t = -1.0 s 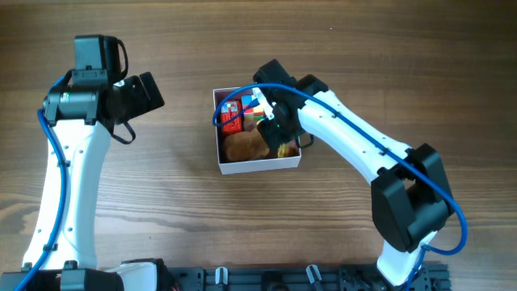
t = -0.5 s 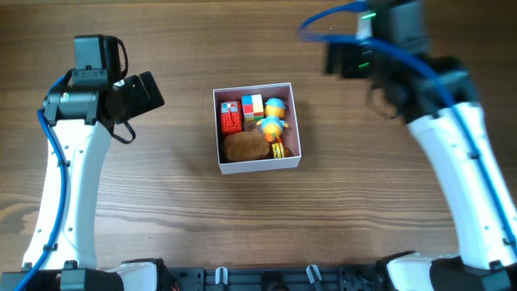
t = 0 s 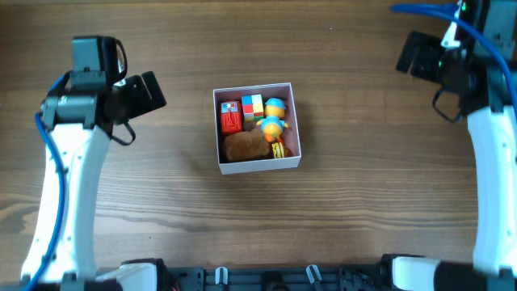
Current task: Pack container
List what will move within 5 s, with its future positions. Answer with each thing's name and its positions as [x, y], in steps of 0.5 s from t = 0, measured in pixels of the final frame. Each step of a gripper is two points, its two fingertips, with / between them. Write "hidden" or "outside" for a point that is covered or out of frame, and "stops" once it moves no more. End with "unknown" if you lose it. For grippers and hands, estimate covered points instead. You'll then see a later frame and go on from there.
robot's left gripper: [112, 107]/[155, 92] [118, 159]/[166, 152] [115, 166]/[162, 159] [115, 166]/[163, 159] [115, 166]/[163, 160] [115, 166]/[163, 160] [115, 166]/[163, 160] [104, 193]/[151, 184] [122, 150]/[164, 147] [137, 155]/[177, 154] [137, 155]/[177, 154]
robot's right gripper: [407, 52]/[456, 65] [400, 159]/[446, 172] [400, 162]/[446, 175] [388, 156]/[433, 160] [365, 148]/[411, 139] [361, 152]/[405, 146] stops

